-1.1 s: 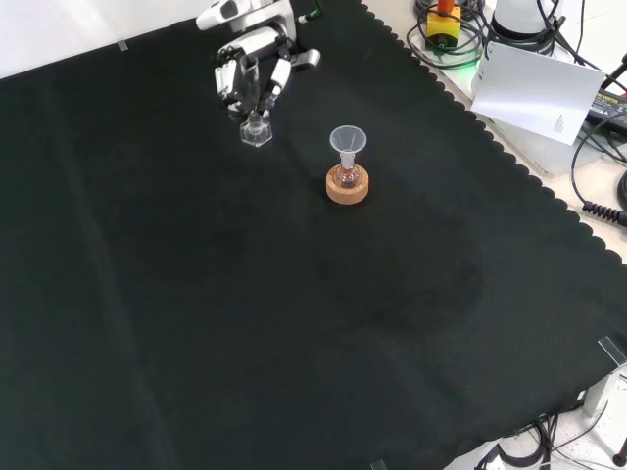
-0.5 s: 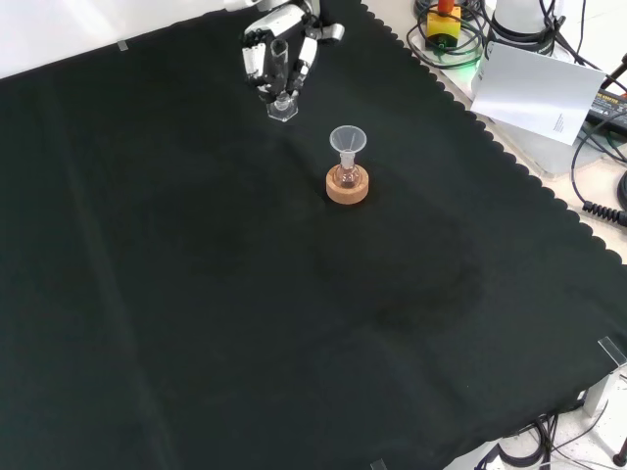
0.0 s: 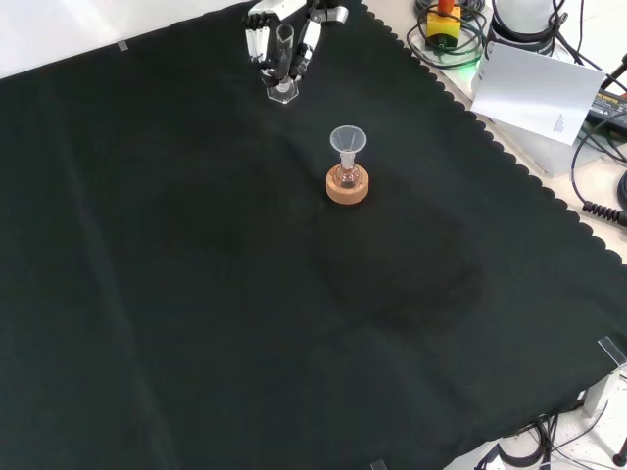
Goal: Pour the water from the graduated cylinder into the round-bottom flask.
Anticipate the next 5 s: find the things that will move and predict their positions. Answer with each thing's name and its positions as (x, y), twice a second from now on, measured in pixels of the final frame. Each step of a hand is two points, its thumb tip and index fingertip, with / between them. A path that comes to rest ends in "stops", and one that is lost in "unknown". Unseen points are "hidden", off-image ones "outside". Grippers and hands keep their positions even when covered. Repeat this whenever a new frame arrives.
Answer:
clear graduated cylinder: (284, 65) (295, 71) (310, 79) (323, 84) (333, 88) (343, 84) (343, 76) (341, 75) (345, 84) (346, 92) (344, 93)
white five-fingered robot hand: (294, 74)/(273, 77) (307, 80)/(287, 84) (324, 89)/(303, 94) (337, 94)/(317, 100) (350, 98)/(330, 105) (358, 93)/(338, 103) (358, 82)/(336, 94) (357, 81)/(336, 93) (362, 90)/(339, 104) (362, 98)/(339, 112) (360, 97)/(336, 112)

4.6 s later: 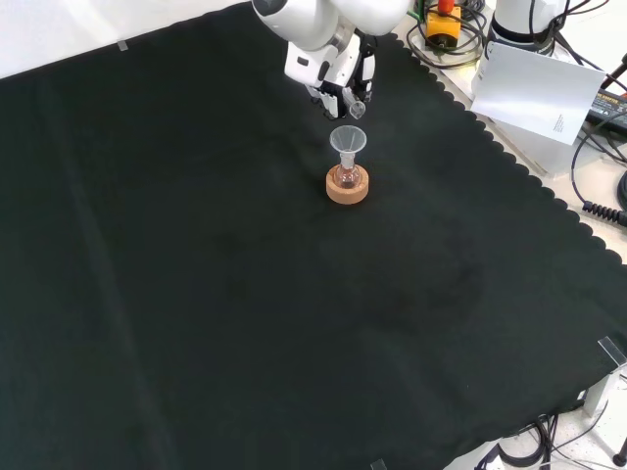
white five-fingered robot hand: (362, 99)/(339, 114) (359, 97)/(336, 111) (356, 95)/(332, 109) (355, 93)/(332, 108) (357, 92)/(333, 108) (357, 92)/(333, 107) (354, 91)/(332, 105) stops

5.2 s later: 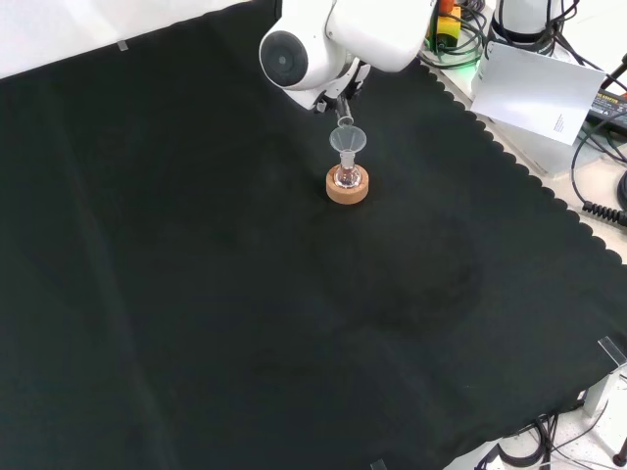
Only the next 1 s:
clear graduated cylinder: (339, 96) (330, 87) (322, 78)
white five-fingered robot hand: (351, 92)/(329, 105) (344, 88)/(321, 99) (337, 85)/(312, 93)

